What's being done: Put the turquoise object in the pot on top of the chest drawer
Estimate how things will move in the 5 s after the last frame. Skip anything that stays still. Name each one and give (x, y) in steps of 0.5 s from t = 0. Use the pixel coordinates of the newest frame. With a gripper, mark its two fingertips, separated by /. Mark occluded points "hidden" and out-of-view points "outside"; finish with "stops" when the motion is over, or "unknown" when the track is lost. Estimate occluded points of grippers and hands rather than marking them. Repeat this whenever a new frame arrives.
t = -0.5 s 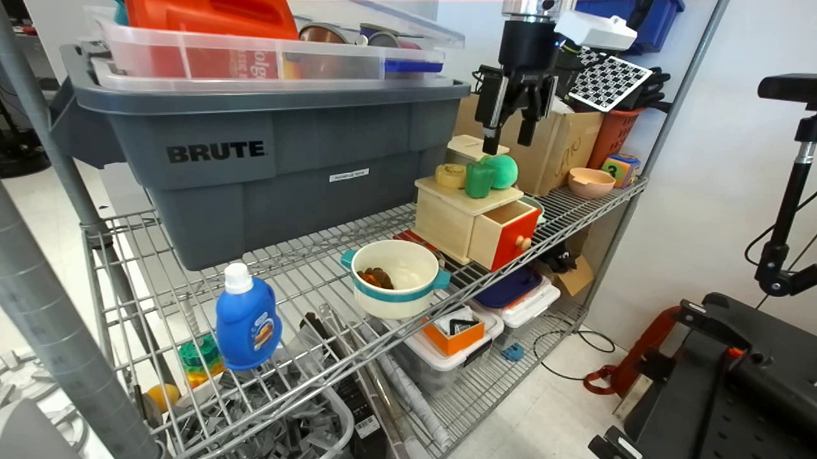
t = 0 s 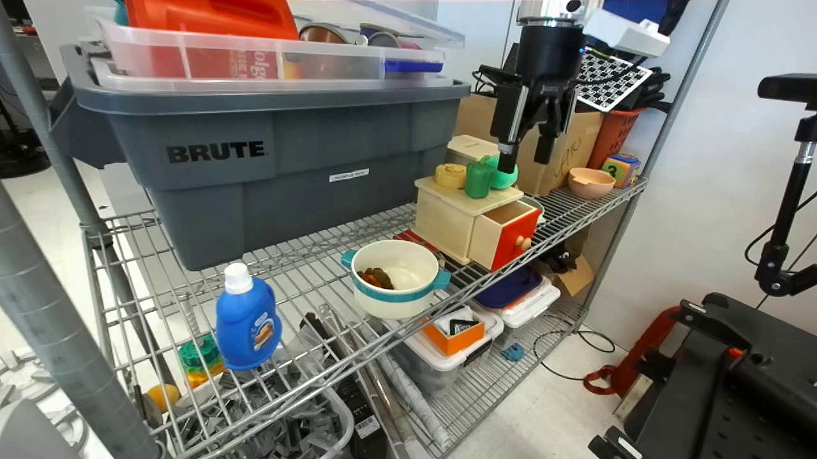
gripper: (540, 163)/(506, 172) (580, 202)/(547, 220) (659, 220)/(631, 249) (713, 184)/(686, 206) (715, 163)/(688, 181) stops

